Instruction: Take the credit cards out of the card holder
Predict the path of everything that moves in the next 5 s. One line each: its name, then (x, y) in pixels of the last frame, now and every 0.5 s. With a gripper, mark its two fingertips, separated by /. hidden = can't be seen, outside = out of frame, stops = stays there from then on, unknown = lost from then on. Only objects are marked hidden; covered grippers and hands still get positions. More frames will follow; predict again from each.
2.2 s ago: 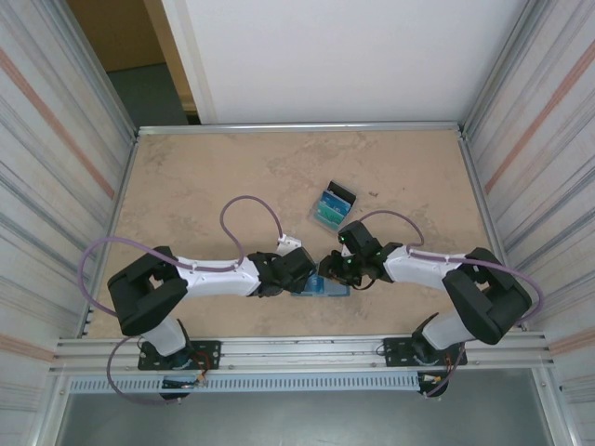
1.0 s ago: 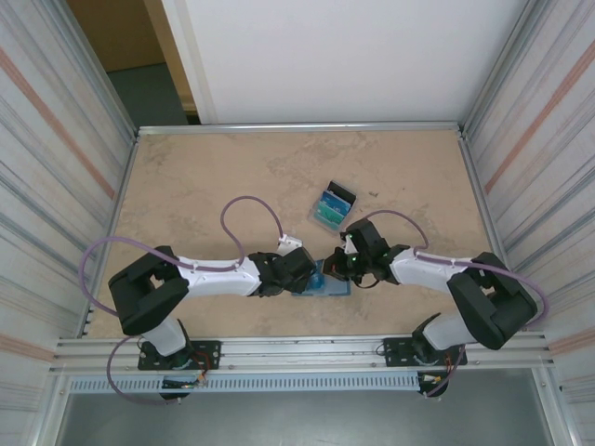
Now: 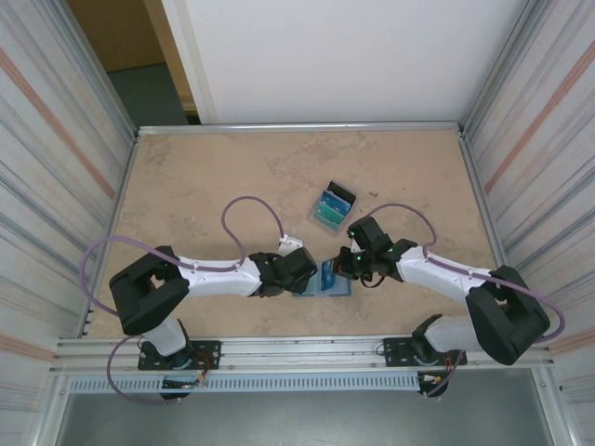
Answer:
blue credit card: (327, 274) (329, 271) (332, 266) (333, 243) (333, 222) (333, 201) stops
robot's left gripper: (271, 261)/(301, 272) (271, 261)/(302, 272) (270, 261)/(301, 271) (263, 259)/(294, 269) (258, 250)/(291, 259) (241, 247)/(274, 251) (238, 246)/(272, 249) (237, 247)/(270, 249) (230, 246)/(264, 245) (218, 250)/(251, 244) (207, 255)/(237, 244)
robot's right gripper: (332, 270)/(332, 270) (325, 276)/(327, 276) (331, 266)/(332, 266) (339, 216)/(339, 216) (336, 191)/(336, 191) (335, 193)/(335, 193) (335, 199)/(337, 197) (336, 200)/(340, 196) (325, 207)/(335, 203) (304, 262)/(320, 258) (290, 282)/(304, 278)

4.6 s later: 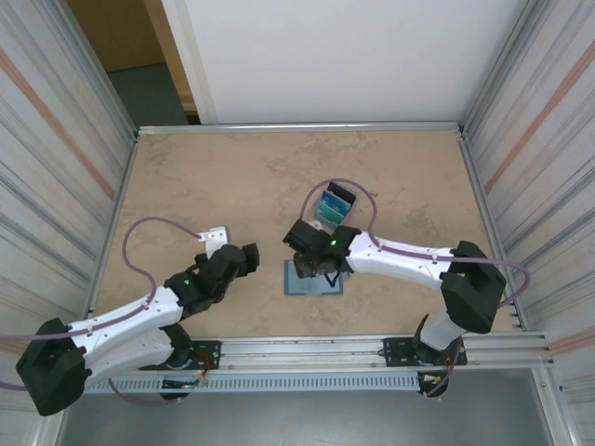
robot's left gripper: (216, 250)/(249, 244) (206, 255)/(237, 244) (205, 256)/(236, 246) (206, 257)/(237, 247) (208, 255)/(239, 246) (214, 249)/(246, 242) (223, 245)/(256, 242) (238, 246)/(272, 250) (246, 252)/(278, 260) (258, 263)/(288, 276) (263, 267)/(292, 281)
robot's right gripper: (301, 266)/(316, 262) (289, 283)/(304, 278) (286, 287)/(304, 281) (287, 288)/(303, 283) (293, 285)/(301, 283) (298, 280)/(307, 278) (313, 279)/(322, 277) (326, 275)/(335, 274) (333, 267)/(342, 267) (321, 268)/(328, 268) (311, 265)/(317, 266)

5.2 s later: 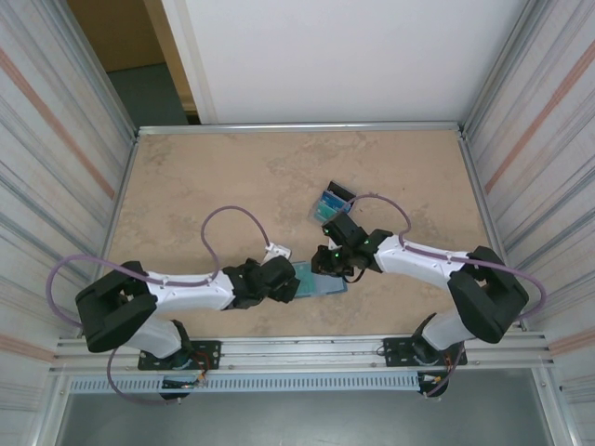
robot's right gripper: (312, 269)/(316, 270) (310, 273)/(314, 274) (310, 276)/(313, 277) (309, 276)/(312, 277) (307, 277)/(309, 277) (304, 276)/(306, 277) (303, 277)/(304, 277) (307, 276)/(307, 276) (313, 275)/(314, 275) stops

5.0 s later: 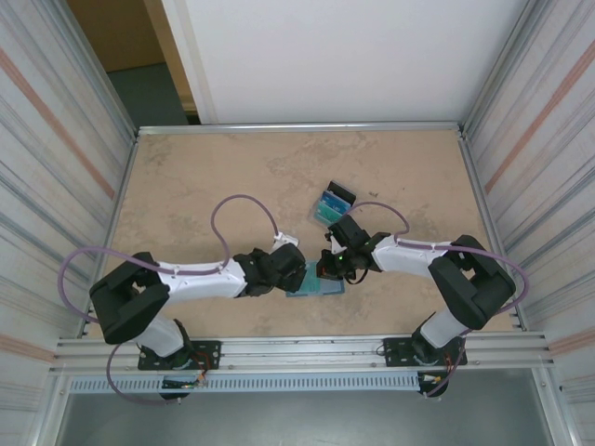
teal credit card: (308, 277) (308, 277) (311, 276) (315, 275) (317, 275) (319, 274) (319, 274) (316, 273) (323, 261) (333, 246) (334, 227)
robot's left gripper: (268, 256)/(298, 270) (268, 259)/(298, 273) (269, 259)/(299, 272) (269, 259)/(299, 272) (269, 257)/(298, 272) (279, 253)/(307, 270) (281, 256)/(308, 273) (281, 256)/(309, 273) (280, 257)/(308, 274) (272, 253)/(300, 270) (270, 250)/(297, 267)
robot's right gripper: (316, 275)/(317, 275) (316, 275)/(317, 275) (319, 273)/(319, 273) (324, 272)/(324, 272) (326, 271)/(326, 271) (326, 271)/(326, 271) (326, 271)/(328, 272) (317, 268)/(320, 269) (325, 268)/(325, 268) (335, 253)/(335, 253) (337, 207)/(337, 207)

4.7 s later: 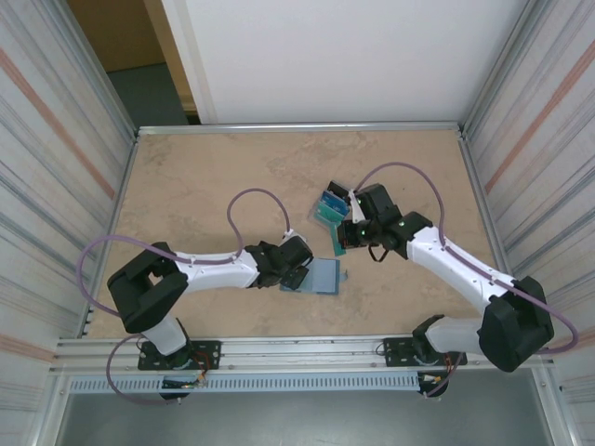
teal credit card: (337, 240) (331, 219) (329, 212) (328, 213) (327, 215) hidden (327, 215) stops
robot's left gripper: (270, 251)/(297, 268) (267, 251)/(295, 268) (264, 247)/(294, 262) (253, 241)/(286, 253) (228, 242)/(263, 244) (205, 251)/(238, 244) (202, 255)/(234, 246) (202, 257)/(234, 247) (202, 257)/(234, 248) (205, 253)/(238, 245) (209, 251)/(241, 244)
robot's right gripper: (338, 234)/(338, 234) (333, 202)/(333, 202) (330, 202)/(330, 202) (327, 211)/(331, 208) (333, 203)/(343, 199) (303, 251)/(320, 247) (284, 277)/(301, 273) (282, 280)/(299, 276) (289, 280)/(301, 277) (301, 279)/(304, 278) (287, 276)/(291, 274)

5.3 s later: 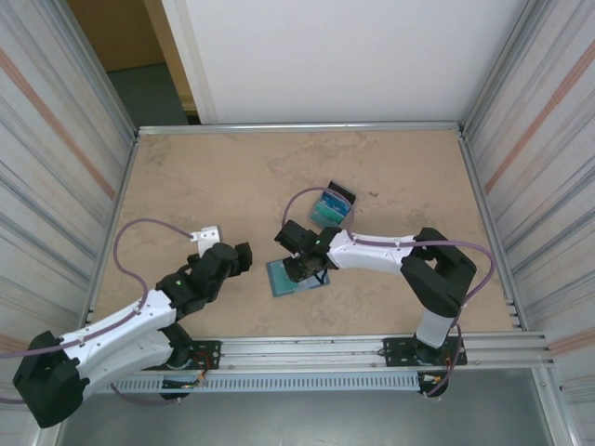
robot's left gripper: (209, 251)/(241, 244) (213, 246)/(246, 241) (224, 249)/(258, 248) (240, 262)/(272, 269) stops
robot's right gripper: (290, 273)/(297, 269) (306, 267)/(315, 265) (316, 264)/(322, 263) (309, 259)/(313, 259) (299, 265)/(303, 265) (293, 270)/(297, 270) (289, 271)/(293, 272) stops

